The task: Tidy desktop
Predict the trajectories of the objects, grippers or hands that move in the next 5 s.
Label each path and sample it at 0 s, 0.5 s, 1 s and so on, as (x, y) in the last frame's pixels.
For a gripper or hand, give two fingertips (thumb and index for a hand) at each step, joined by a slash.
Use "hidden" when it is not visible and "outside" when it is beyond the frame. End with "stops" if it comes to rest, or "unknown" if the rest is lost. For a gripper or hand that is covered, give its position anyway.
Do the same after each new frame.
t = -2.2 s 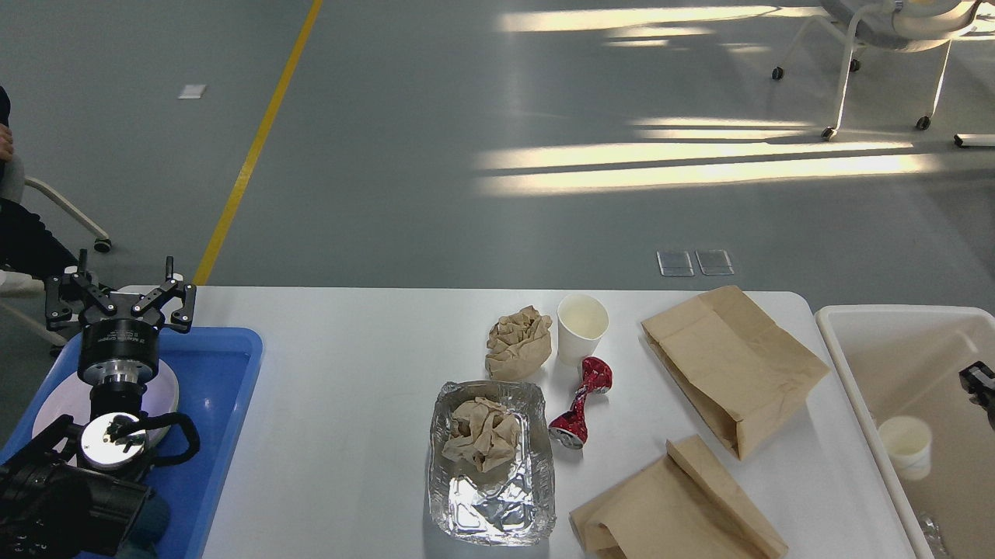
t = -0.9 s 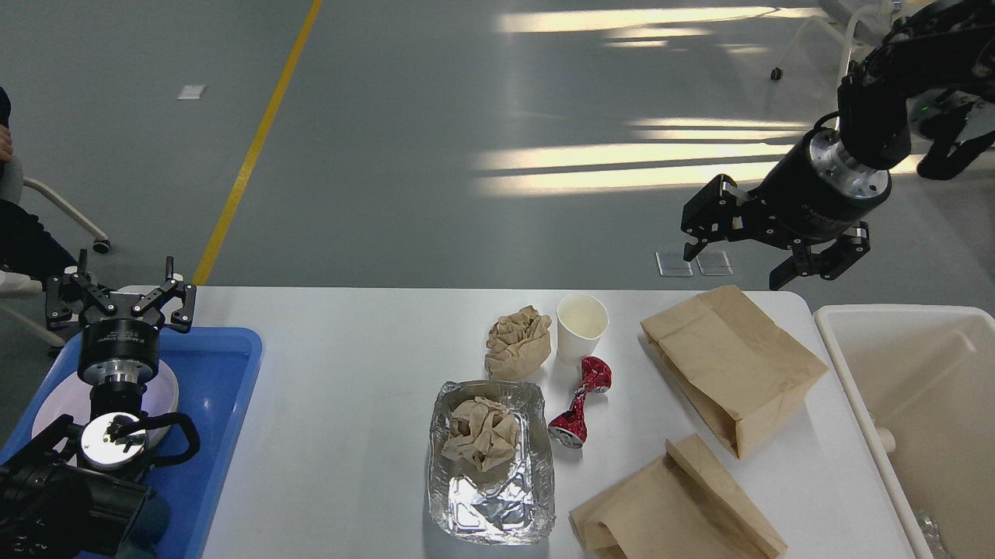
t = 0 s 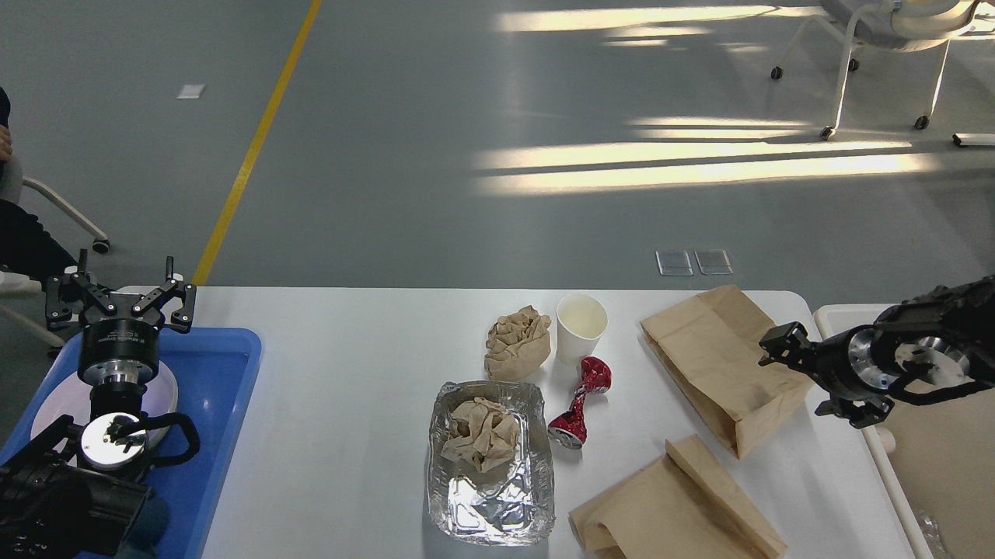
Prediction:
brown paper bag: (734, 366) (731, 366) (725, 363) (732, 258) (744, 121) (889, 189) (985, 360) (929, 439) (899, 455) stops
robot's right gripper: (760, 354)/(814, 397) (755, 358)/(795, 399) (759, 385)/(759, 385) (802, 302)/(802, 302) (808, 136)/(808, 136) (947, 174)/(947, 174) outside outside (884, 265)/(946, 303) (682, 248)/(750, 264) (621, 256)/(695, 271)

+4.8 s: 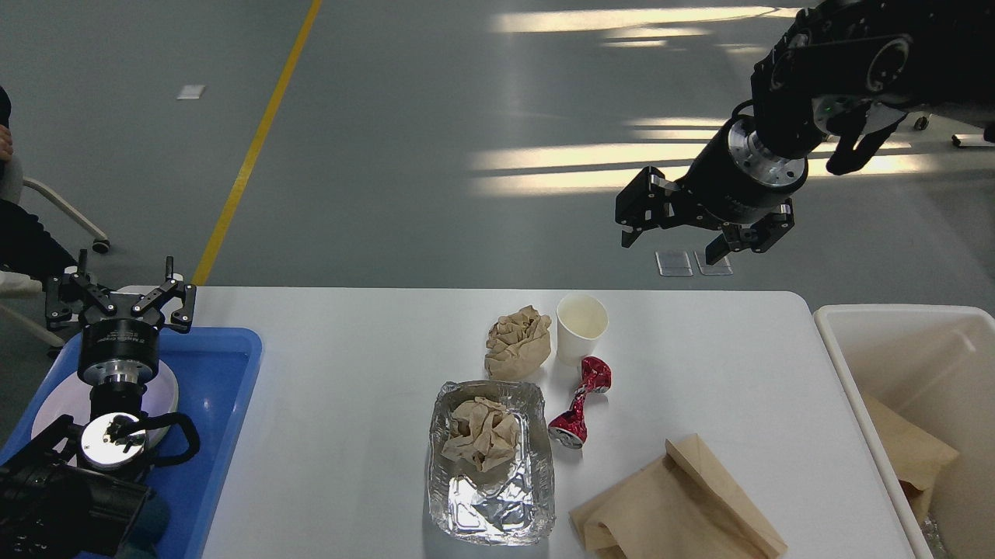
crushed red can: (580, 402) (580, 402) (580, 402) (586, 400) (624, 387) (661, 375) (717, 267) (811, 194) (934, 322) (934, 426) (913, 448)
robot's right gripper: (630, 246)/(707, 260) (602, 318)/(665, 338) (583, 377)/(641, 399) (573, 379)/(626, 397) (569, 403)/(605, 414) (613, 403)/(613, 403) (700, 300)/(700, 300) (755, 151)/(755, 151) (929, 282)/(931, 284) (986, 348)/outside (905, 290)/(960, 339)

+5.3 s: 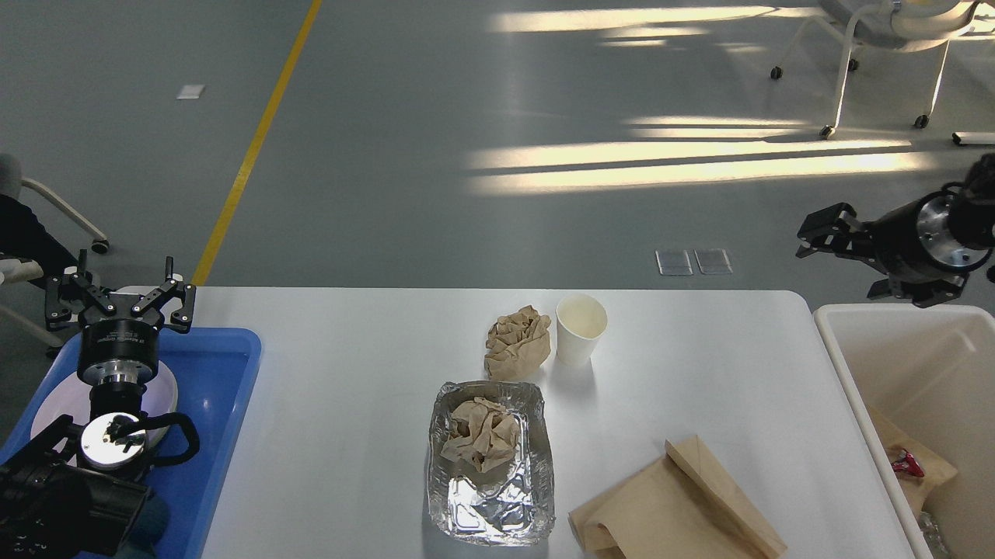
white paper cup: (580, 331) (580, 331) (580, 331) (581, 334) (581, 332) (580, 330) (598, 285) (634, 199) (674, 112) (831, 260) (929, 374)
robot's right gripper: (798, 254)/(863, 291) (658, 263)/(729, 287) (581, 293)/(636, 324) (570, 297)/(619, 328) (564, 310)/(610, 338) (584, 315)/(619, 337) (609, 336)/(609, 336) (656, 306)/(656, 306) (693, 127)/(693, 127) (868, 217)/(868, 217) (937, 364)/(992, 414)

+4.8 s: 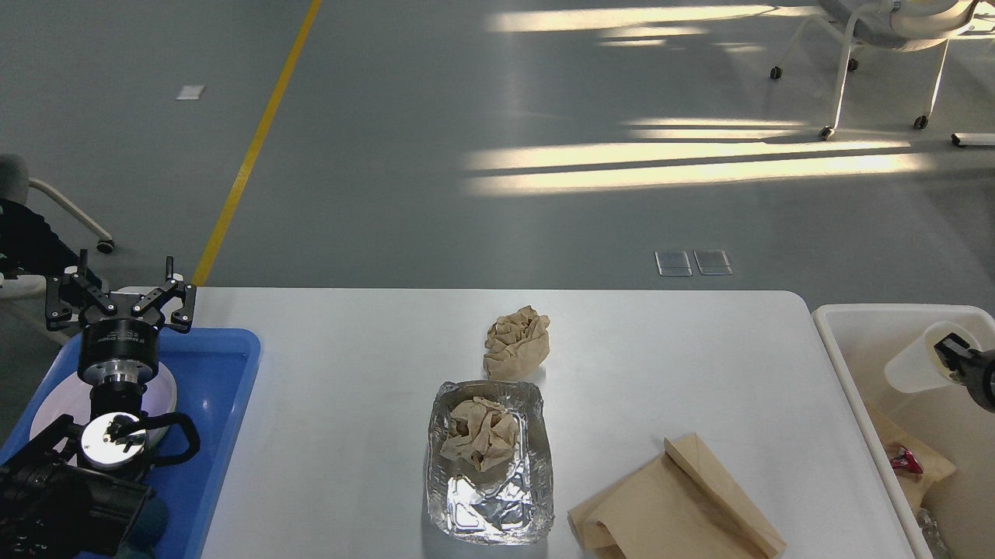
white paper cup: (928, 359) (930, 388) hidden hidden hidden hidden hidden hidden hidden hidden hidden
brown paper bag: (678, 525) (678, 525) (678, 525) (678, 525) (678, 525) (678, 525) (678, 525) (679, 524) (692, 519) (708, 510) (769, 430)
robot's right gripper: (947, 342)/(947, 342) (938, 380)/(991, 431) (895, 324)/(956, 367) (779, 249)/(846, 294) (742, 384)/(806, 435) (696, 443)/(743, 506) (687, 448)/(716, 520) (697, 459)/(723, 529) (715, 442)/(741, 505) (723, 471)/(723, 471) (727, 403)/(727, 403)

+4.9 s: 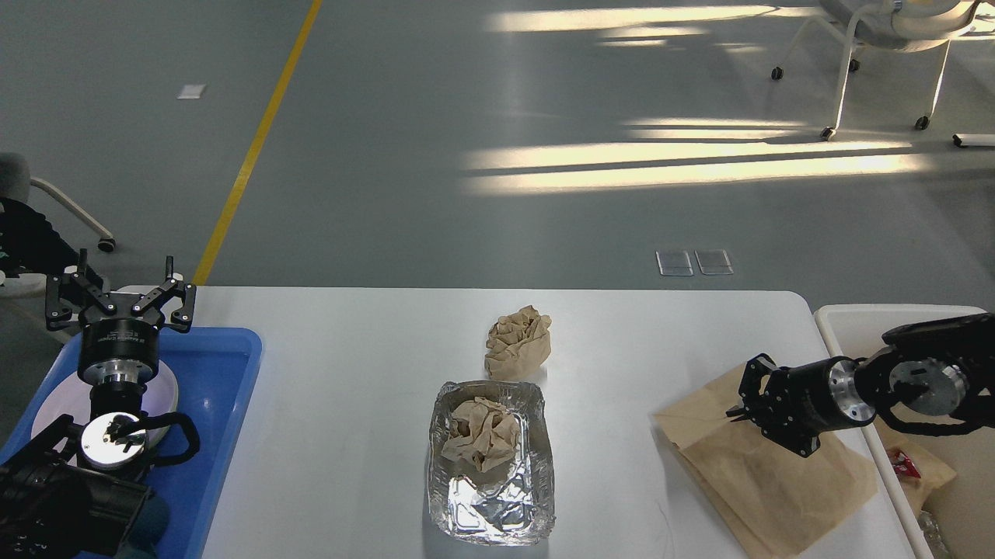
brown paper bag: (765, 458) (797, 254) (826, 161) (855, 301) (885, 442) (902, 520) stops
robot's right gripper: (725, 419)/(725, 419) (747, 231)/(747, 231) (835, 102)/(835, 102) (972, 253)/outside (988, 344)/outside (823, 216)/(876, 260) (622, 240)/(699, 266) (586, 368)/(655, 389) (549, 436)/(613, 444) (524, 454)/(586, 456) (520, 466)/(577, 467)

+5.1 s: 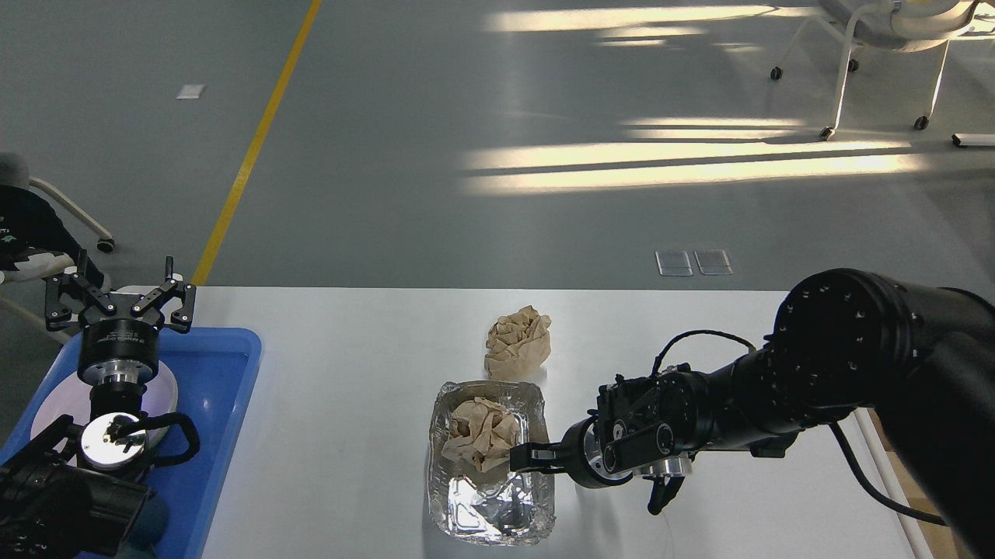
aluminium foil tray: (490, 463) (494, 461) (511, 451) (543, 345) (607, 246) (751, 208) (868, 302) (910, 434) (895, 461) stops
crumpled brown paper: (480, 436) (482, 436) (496, 430) (523, 331) (585, 240) (728, 209) (845, 308) (896, 421) hidden hidden hidden
hand on the left: outside outside outside (9, 75)/(30, 86) (16, 77)/(41, 89) (16, 82)/(39, 93) (26, 65)/(51, 76) (39, 49)/(69, 60) (94, 85)/(123, 96) (150, 121)/(176, 131) (187, 138)/(213, 149)
hand on the right: outside outside outside outside (6, 81)/(7, 97) (6, 85)/(6, 101) (16, 68)/(23, 86) (31, 52)/(49, 73) (86, 90)/(106, 110) (143, 127)/(162, 148) (179, 144)/(197, 168)
robot's right gripper: (522, 466)/(570, 467) (541, 473)/(545, 473) (557, 472)/(557, 472) (564, 418)/(564, 418) (629, 264)/(629, 264) (767, 239)/(767, 239) (951, 332)/(951, 332) (978, 365)/outside (823, 220)/(862, 264) (614, 199)/(672, 224) (536, 224)/(604, 249)

